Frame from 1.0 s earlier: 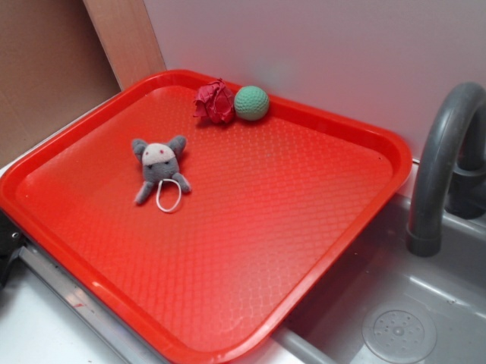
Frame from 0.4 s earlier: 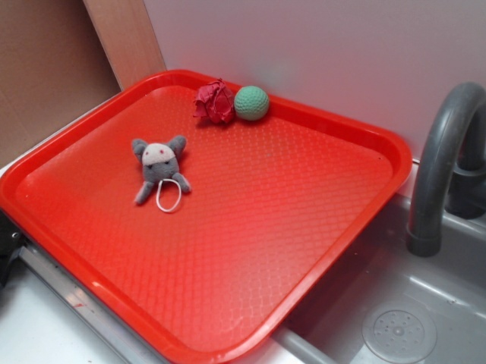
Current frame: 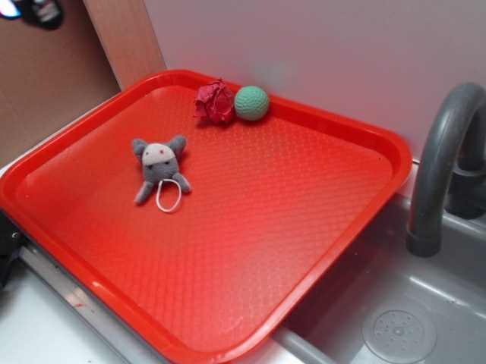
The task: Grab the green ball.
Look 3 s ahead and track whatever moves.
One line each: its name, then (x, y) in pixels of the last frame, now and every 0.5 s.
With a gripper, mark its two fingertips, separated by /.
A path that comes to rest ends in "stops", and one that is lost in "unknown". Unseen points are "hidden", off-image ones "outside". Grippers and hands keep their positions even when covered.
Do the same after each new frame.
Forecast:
green ball: (251, 103) (250, 103) (249, 104) (248, 104) (240, 105) (223, 110) (164, 60)
crumpled red paper: (214, 102) (214, 101) (214, 100) (214, 100) (201, 103) (184, 113) (180, 115)
robot's right gripper: (32, 26)/(62, 34) (129, 65)/(162, 70) (214, 86)/(244, 97) (252, 89)/(285, 99) (249, 109)/(280, 126) (234, 117)/(257, 131) (173, 62)/(195, 70)

